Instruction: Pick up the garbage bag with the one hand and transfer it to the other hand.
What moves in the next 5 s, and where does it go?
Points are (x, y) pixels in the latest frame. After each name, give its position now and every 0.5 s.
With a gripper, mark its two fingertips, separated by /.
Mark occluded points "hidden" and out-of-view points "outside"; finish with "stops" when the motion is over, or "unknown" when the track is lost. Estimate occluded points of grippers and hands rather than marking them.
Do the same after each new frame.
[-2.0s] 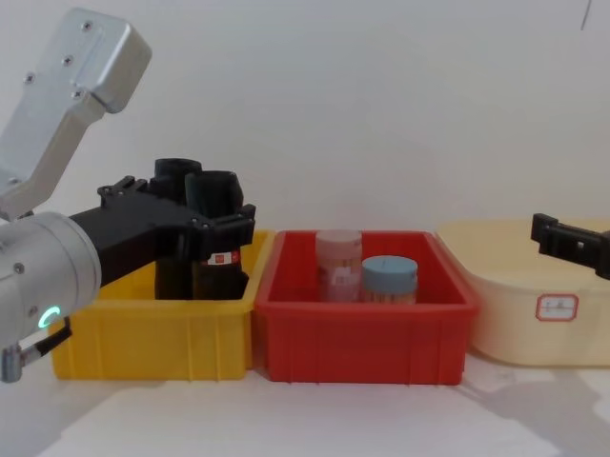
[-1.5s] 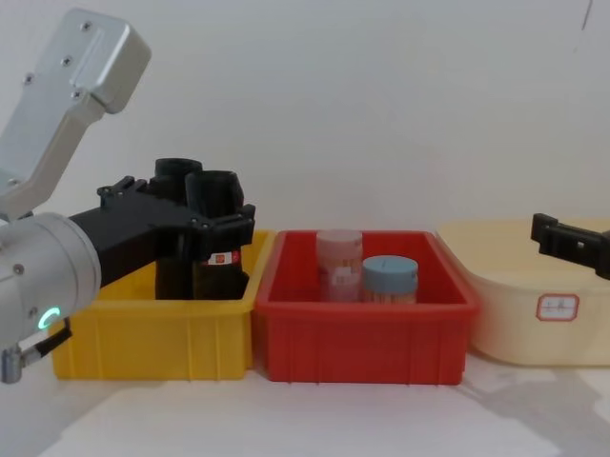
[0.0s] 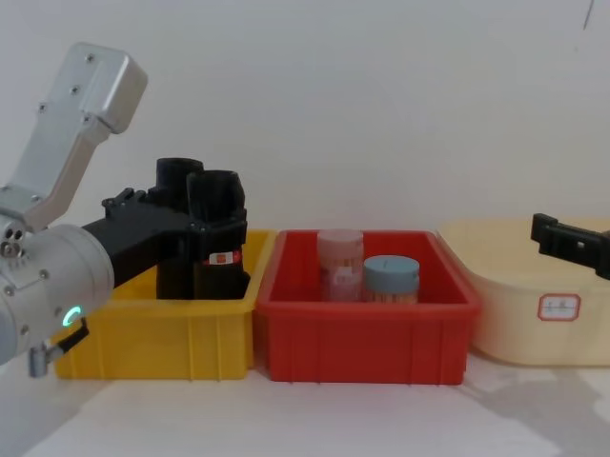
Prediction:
black garbage bag roll: (217, 256) (220, 256) (223, 255) (226, 209) (243, 129) (318, 97) (402, 85) (468, 94) (511, 101) (516, 103) (516, 104)
robot's left gripper: (173, 192)/(247, 216) (188, 199)/(255, 219) (215, 209)/(253, 218) (222, 160)/(254, 168) (237, 68)/(270, 77) (312, 25)/(345, 36) (418, 22)/(453, 31) (498, 31)/(534, 38) (513, 37)/(550, 43) (517, 39)/(554, 45) (519, 39)/(556, 45)
robot's right gripper: (534, 218)/outside (534, 218)/outside (534, 218)/outside (534, 218)/outside (534, 218)/outside (534, 218)/outside (534, 218)/outside (534, 218)/outside (534, 218)/outside (533, 197)/outside (505, 165)/(593, 138)

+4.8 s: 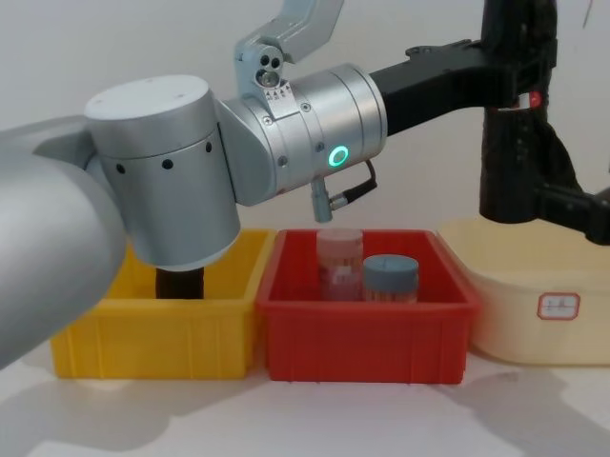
black garbage bag roll: (518, 104) (515, 104) (512, 104) (510, 104) (510, 105) (510, 106) (510, 106) (510, 106) (513, 107) (535, 102) (577, 115)
robot's left gripper: (518, 39)/(555, 45) (519, 40)/(556, 45) (518, 40)/(555, 45) (519, 40)/(556, 45) (520, 40)/(557, 46) (519, 40)/(556, 45) (519, 40)/(556, 45) (519, 40)/(556, 45) (512, 39)/(565, 46) (495, 37)/(584, 50) (494, 37)/(584, 50)
robot's right gripper: (520, 173)/(608, 149) (479, 166)/(565, 134) (444, 172)/(526, 135) (438, 164)/(519, 130) (460, 164)/(542, 134) (460, 165)/(541, 137) (441, 163)/(520, 134) (448, 166)/(499, 146) (454, 162)/(495, 146) (472, 153)/(514, 142) (523, 155)/(563, 149)

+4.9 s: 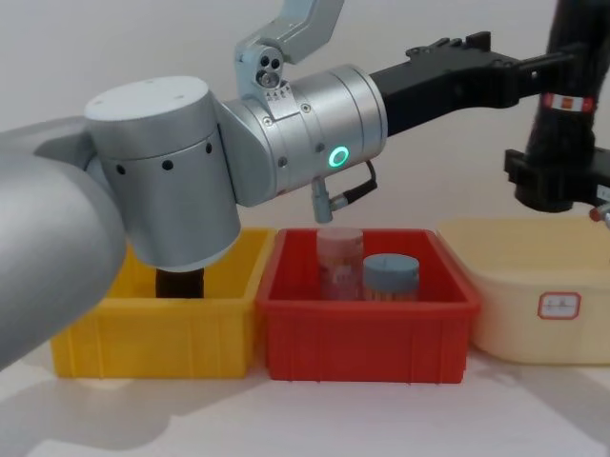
black garbage bag roll: (569, 101) (608, 173) hidden hidden hidden hidden hidden hidden hidden hidden hidden
robot's left gripper: (494, 37)/(584, 50) (495, 37)/(584, 50) (494, 37)/(584, 50) (495, 37)/(584, 50) (464, 27)/(552, 42) (376, 20)/(463, 41) (270, 44)/(357, 69) (231, 61)/(318, 89) (219, 67)/(307, 95) stops
robot's right gripper: (511, 154)/(551, 147) (587, 161)/outside outside outside (592, 144)/outside (484, 183)/(556, 162) (409, 203)/(480, 184) (386, 221)/(455, 200) (376, 249)/(442, 217) (366, 260)/(431, 235) (350, 258)/(415, 243)

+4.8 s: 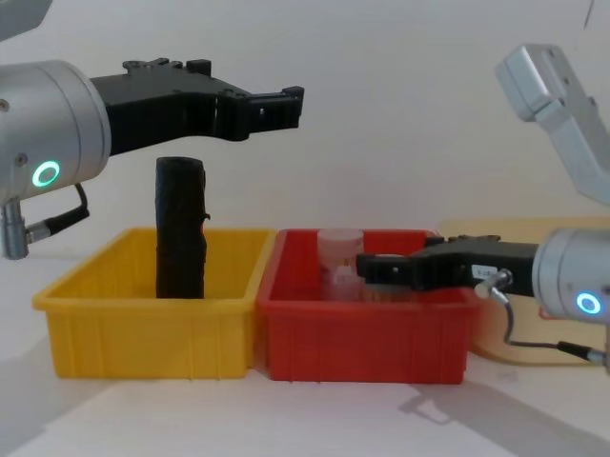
toothpick jar with blue lid: (390, 299) (388, 299) (389, 299) (390, 299) (390, 299) (390, 296) (392, 280) (395, 264) (433, 236) (495, 201) (533, 180)
robot's right gripper: (357, 259)/(422, 241) (344, 258)/(408, 245) (350, 254)/(414, 243) (361, 243)/(424, 233) (358, 254)/(421, 242) (357, 262)/(419, 250) (354, 271)/(409, 259) (363, 255)/(405, 246) (378, 159)/(421, 158) (453, 112)/(497, 113) (528, 168)/(588, 162)

